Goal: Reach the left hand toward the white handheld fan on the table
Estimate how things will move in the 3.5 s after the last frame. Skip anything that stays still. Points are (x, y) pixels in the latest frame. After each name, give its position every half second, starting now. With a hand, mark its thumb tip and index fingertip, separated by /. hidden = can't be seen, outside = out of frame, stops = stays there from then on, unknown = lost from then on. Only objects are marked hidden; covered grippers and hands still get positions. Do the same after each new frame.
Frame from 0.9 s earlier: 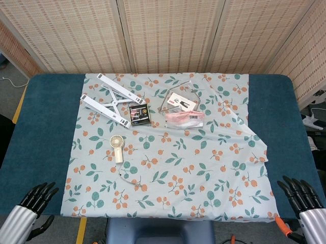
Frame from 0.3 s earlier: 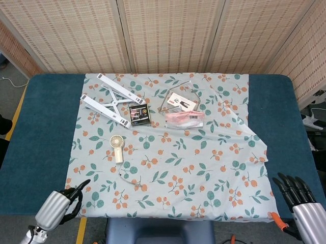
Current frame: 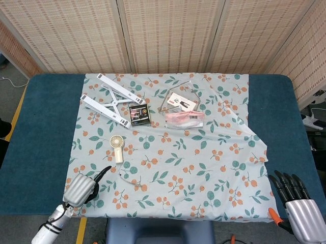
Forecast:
left hand: (97, 184)/(111, 166) (106, 168)/(118, 152) (107, 165)/(119, 148) (106, 163)/(117, 148) (106, 165)/(118, 149) (106, 165)/(117, 149) (106, 165)/(117, 148) (74, 195)/(79, 169)
right hand: (269, 208)/(269, 175) (271, 205)/(271, 173) (273, 204)/(273, 171) (274, 203)/(274, 171) (275, 203)/(276, 171) (275, 204)/(276, 171) (275, 205)/(275, 173) (274, 211)/(275, 177)

